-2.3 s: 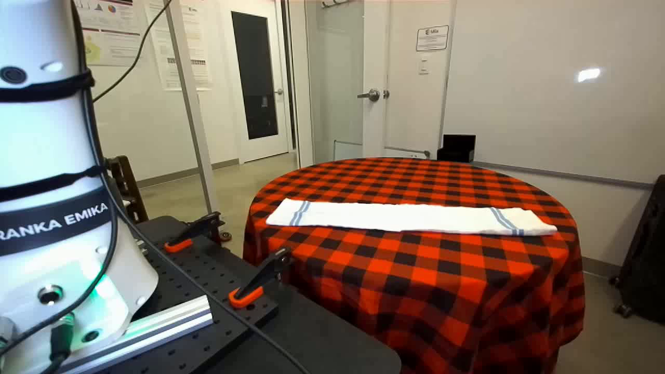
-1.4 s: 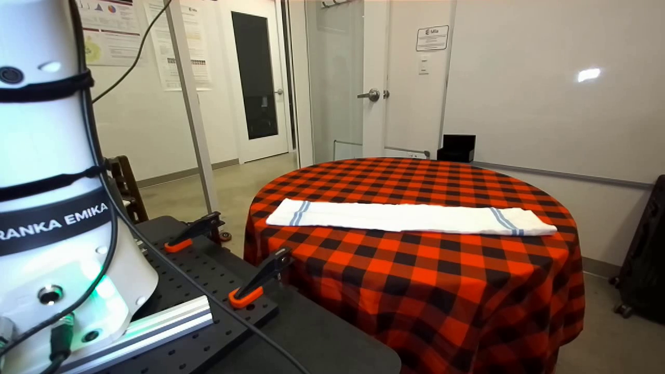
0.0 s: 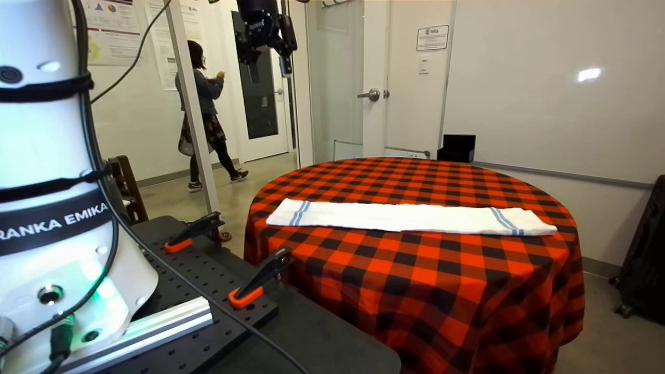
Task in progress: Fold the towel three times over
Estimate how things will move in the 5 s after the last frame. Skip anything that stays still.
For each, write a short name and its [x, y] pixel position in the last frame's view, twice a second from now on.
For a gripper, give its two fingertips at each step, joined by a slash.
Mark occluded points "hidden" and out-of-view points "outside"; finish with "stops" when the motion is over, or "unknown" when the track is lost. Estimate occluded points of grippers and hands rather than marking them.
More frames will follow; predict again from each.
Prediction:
gripper: [285, 80]/[257, 86] [295, 106]/[269, 112] [296, 131]/[272, 138] [298, 151]/[277, 160] [294, 174]/[275, 181] [285, 189]/[266, 197] [289, 196]/[270, 205] [293, 198]/[276, 207] [296, 201]/[280, 210] [293, 202]/[276, 210] [285, 206]/[270, 212]

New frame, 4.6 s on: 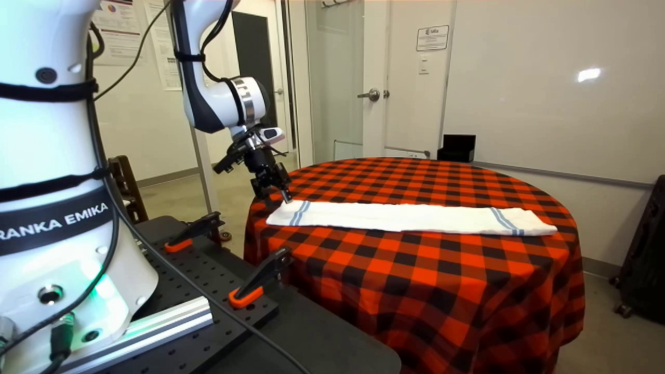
white towel with blue stripes: [407, 217] [407, 217] [407, 217] [407, 217] [406, 217] [399, 215] [381, 210] [369, 202] [369, 192] [377, 180] [377, 166]
gripper: [290, 203]/[273, 210] [285, 206]/[270, 212] [284, 213]/[274, 216] [287, 215]/[274, 217] [282, 218]/[279, 219] [279, 207]/[278, 207] [270, 179]/[269, 179] [268, 142]/[267, 142] [297, 113]/[296, 114] [316, 87]/[315, 88] [316, 51]/[315, 52]

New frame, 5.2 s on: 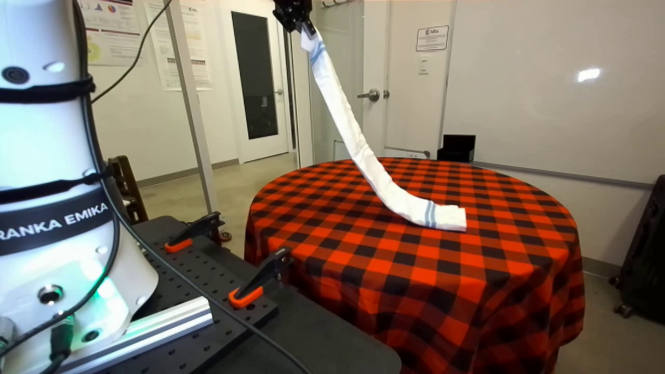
white towel with blue stripes: [369, 158] [357, 142] [366, 130] [372, 124] [379, 131] [385, 134] [399, 131] [408, 142] [414, 159] [420, 171] [418, 182]
gripper: [313, 38]/[311, 39] [314, 14]/[313, 15] outside outside [380, 21]/[378, 23] [392, 28]/[391, 30] [414, 6]/[413, 9] [428, 34]/[427, 36] [430, 53]/[429, 56] [433, 76]/[433, 78] [424, 101]/[424, 103]

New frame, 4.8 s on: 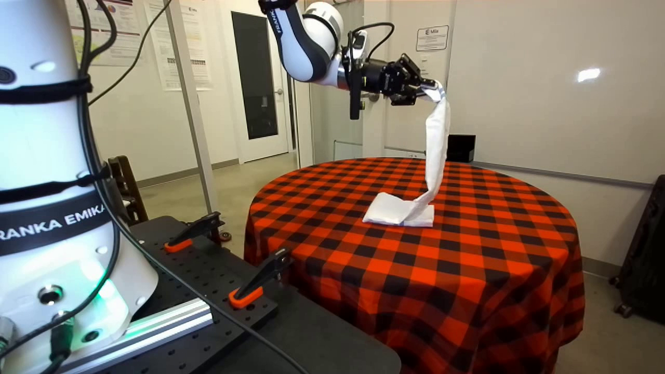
white towel with blue stripes: [423, 178] [411, 189] [396, 196] [381, 199] [379, 199] [387, 195] [381, 198] [386, 200] [398, 200] [398, 206] [397, 209]
gripper: [436, 86]/[435, 88] [394, 126]/[392, 127] [353, 153]/[352, 154] [324, 168]/[322, 169] [332, 168]/[331, 168] [370, 150]/[369, 151] [352, 177]/[350, 177] [371, 181]/[370, 181] [409, 170]/[407, 171] [396, 188]/[395, 189] [384, 198]/[383, 199]

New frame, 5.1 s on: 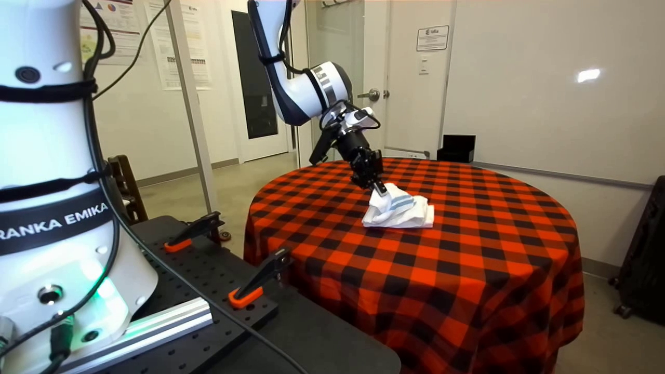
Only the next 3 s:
gripper: [385, 195]/[382, 197] [375, 162]/[361, 172] [352, 146]/[336, 152] [334, 133]/[316, 135] [294, 106]/[282, 109] [284, 94]/[272, 98] [284, 94]/[272, 98]

